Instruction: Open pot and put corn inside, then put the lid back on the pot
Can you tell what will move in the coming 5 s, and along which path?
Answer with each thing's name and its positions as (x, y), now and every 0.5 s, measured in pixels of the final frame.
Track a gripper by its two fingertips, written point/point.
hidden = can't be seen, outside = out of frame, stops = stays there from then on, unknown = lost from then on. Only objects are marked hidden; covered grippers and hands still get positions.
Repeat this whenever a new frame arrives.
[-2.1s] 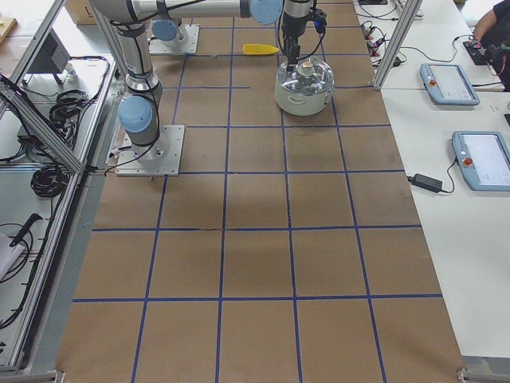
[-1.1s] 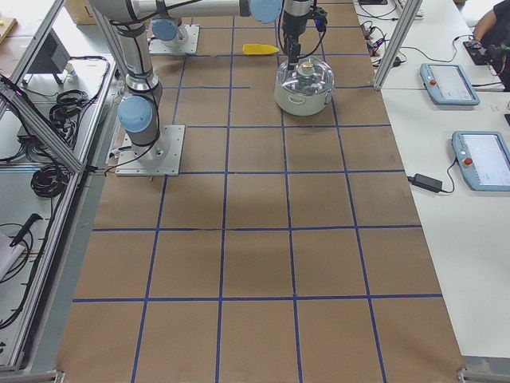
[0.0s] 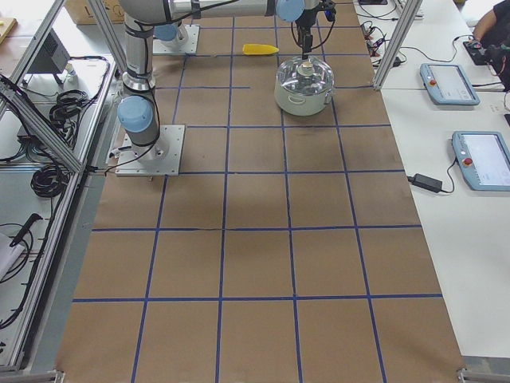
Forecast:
glass pot lid: (305, 76) (305, 76) (305, 76) (305, 76) (305, 76) (305, 76) (305, 75) (305, 74) (304, 70) (303, 59) (300, 56)
robot's left gripper: outside outside outside outside outside outside outside outside outside outside (266, 5)/(267, 14)
robot's right gripper: (301, 46)/(305, 60) (303, 53)/(307, 67) (304, 58)/(307, 72) (305, 60)/(308, 74) (305, 62)/(308, 74) (305, 64)/(308, 74) (306, 64)/(308, 72) (306, 63)/(308, 71) (305, 58)/(307, 66) (304, 45)/(306, 53) (302, 39)/(304, 47)

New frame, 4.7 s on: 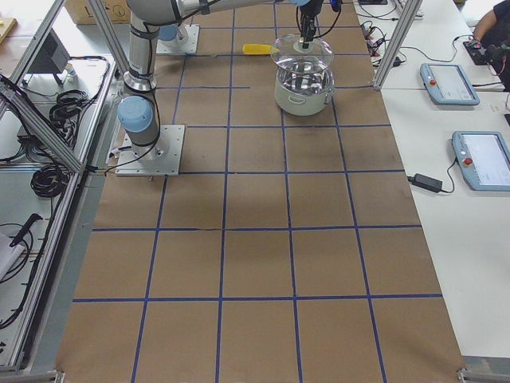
glass pot lid: (302, 53) (298, 59) (293, 65) (290, 70) (290, 71) stops
yellow corn cob: (261, 49) (261, 49) (261, 49) (261, 49) (262, 47) (264, 45) (267, 42) (278, 31) (296, 32) (313, 37) (311, 52)
robot's left gripper: outside (262, 20)/(262, 29) (258, 39)/(259, 48) (256, 46)/(256, 55) (257, 46)/(257, 55) (257, 49)/(257, 53) (262, 43)/(262, 46) (273, 32)/(274, 35) (289, 26)/(290, 29) (305, 41)/(306, 43) (308, 63)/(308, 66)
robot's right gripper: (303, 40)/(305, 48) (302, 41)/(304, 49) (296, 50)/(298, 59) (292, 57)/(294, 66) (291, 60)/(293, 69) stops

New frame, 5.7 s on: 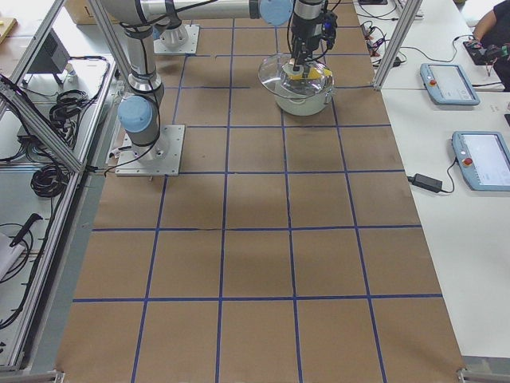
glass pot lid: (292, 76) (292, 74) (292, 73) (292, 71) (297, 67) (301, 64) (302, 68) (303, 73) stops
yellow corn cob: (309, 74) (307, 79) (304, 84) (301, 88) stops
robot's left gripper: (305, 74)/(305, 77) (304, 75)/(304, 79) (306, 66)/(306, 76) (308, 40)/(310, 49) (298, 2)/(301, 11) outside outside stops
robot's right gripper: (294, 61)/(296, 70) (294, 61)/(296, 71) (294, 62)/(296, 71) (294, 57)/(296, 66) (296, 51)/(299, 59) (302, 53)/(305, 61) (304, 59)/(307, 66) stops

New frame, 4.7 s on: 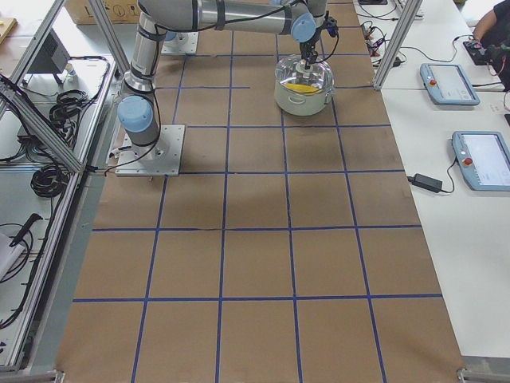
robot's right gripper: (303, 61)/(307, 69) (304, 62)/(307, 69) (304, 62)/(307, 70) (304, 63)/(307, 70) (303, 62)/(307, 70) (304, 61)/(308, 69) (306, 57)/(311, 68) (310, 49)/(315, 60) (307, 46)/(313, 57) (304, 51)/(310, 63) (304, 54)/(309, 65)

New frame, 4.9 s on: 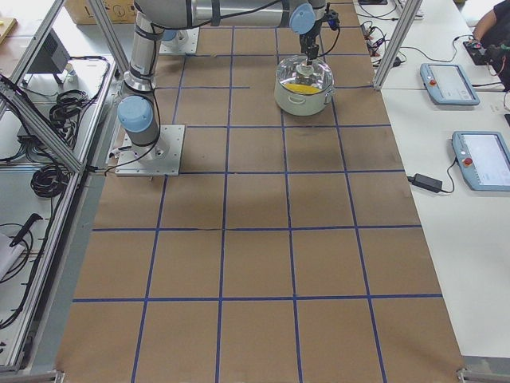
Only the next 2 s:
robot's right gripper: (304, 54)/(309, 65) (307, 52)/(312, 63) (303, 52)/(309, 67) (287, 58)/(292, 74) (286, 57)/(291, 73)

